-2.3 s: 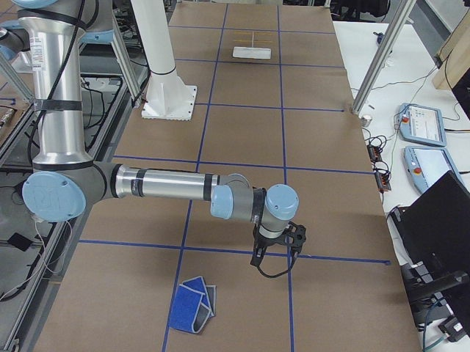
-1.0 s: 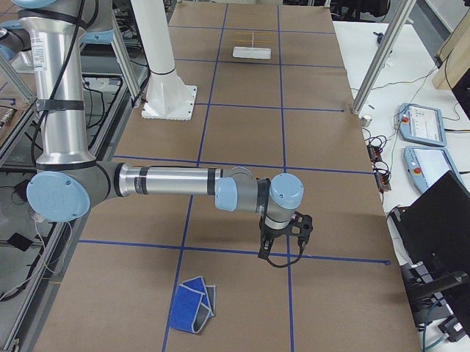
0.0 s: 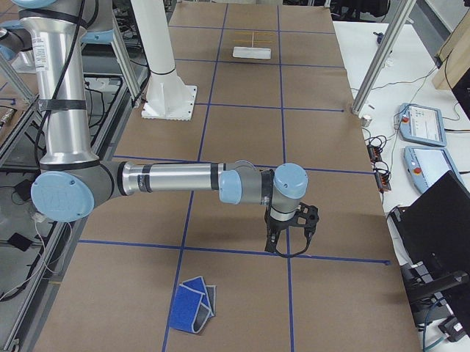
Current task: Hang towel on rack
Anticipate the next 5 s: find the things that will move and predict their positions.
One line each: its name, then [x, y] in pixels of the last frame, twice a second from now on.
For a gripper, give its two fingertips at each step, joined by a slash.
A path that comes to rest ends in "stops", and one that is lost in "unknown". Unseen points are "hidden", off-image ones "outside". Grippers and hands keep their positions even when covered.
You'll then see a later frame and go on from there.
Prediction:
robot's right gripper: [274, 224]/[269, 248] [273, 225]/[267, 249] [264, 236]/[260, 261] [229, 261]/[227, 288] [209, 289]/[207, 318] [190, 302]/[185, 332] [188, 307]/[182, 338] [186, 310]/[180, 341] [183, 313]/[177, 343] [185, 315]/[180, 346] [188, 317]/[184, 346]

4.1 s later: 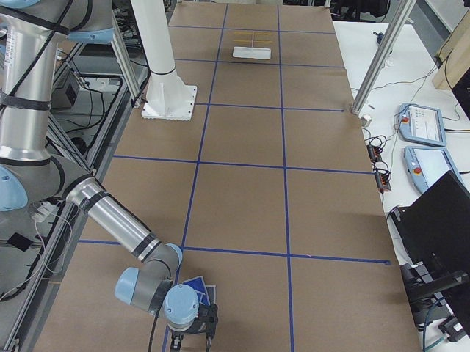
blue towel: [192, 305] [192, 306] [192, 307] [195, 307] [214, 296] [256, 239] [298, 181] [283, 155] [266, 130] [253, 110] [248, 105]
robot's left gripper: outside/[274, 1] outside/[274, 1] outside/[274, 1] outside/[274, 1] outside/[276, 0] outside/[292, 1] [296, 19]/[300, 25] [289, 43]/[297, 49] [282, 57]/[293, 60] [273, 67]/[284, 70] [263, 73]/[275, 76]
robot's right gripper: [183, 313]/[177, 344] [186, 315]/[181, 346] [188, 319]/[185, 344] [196, 327]/[196, 328] [230, 302]/[230, 303] [278, 234]/[279, 234] [303, 162]/[304, 162] [282, 122]/[283, 123] [265, 101]/[265, 101] [255, 91]/[256, 91] [249, 87]/[249, 87]

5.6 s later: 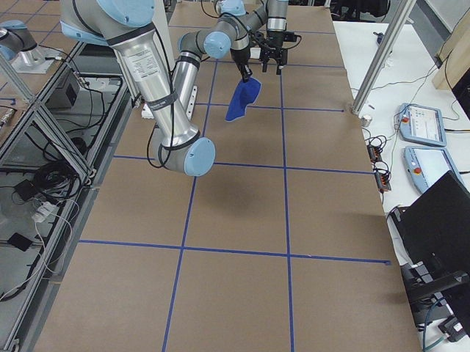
blue towel: [243, 99] [243, 97] [245, 97] [246, 97] [251, 89] [262, 72] [272, 55] [265, 41] [257, 36] [254, 35] [253, 36]
robot's left gripper: [264, 76]/[277, 79] [257, 83]/[269, 86] [250, 86]/[262, 90] [253, 89]/[257, 90] [264, 86]/[264, 86] [276, 72]/[276, 72] [276, 44]/[276, 44] [268, 31]/[268, 31] [254, 24]/[254, 24] [251, 24]/[251, 24] [254, 24]/[258, 26]
robot's right gripper: [245, 81]/[245, 82] [244, 79]/[244, 79] [247, 80]/[247, 80] [248, 81]/[248, 81] [247, 77]/[248, 80] [241, 74]/[244, 88] [247, 99]/[249, 114] [258, 118]/[259, 134] [261, 122]/[261, 139] [265, 124]/[265, 142] [265, 126]/[265, 144]

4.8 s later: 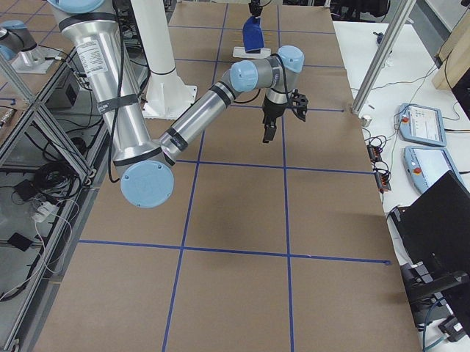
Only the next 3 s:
robot's left gripper: [253, 25]/[254, 26] [257, 22]/[262, 26] [267, 10]/[269, 16] outside/[274, 4] stops
robot's right gripper: [265, 125]/[265, 142] [265, 129]/[265, 146] [266, 145]/[264, 163] [271, 184]/[269, 206] [263, 212]/[260, 235] [261, 216]/[257, 241] [261, 216]/[255, 240]

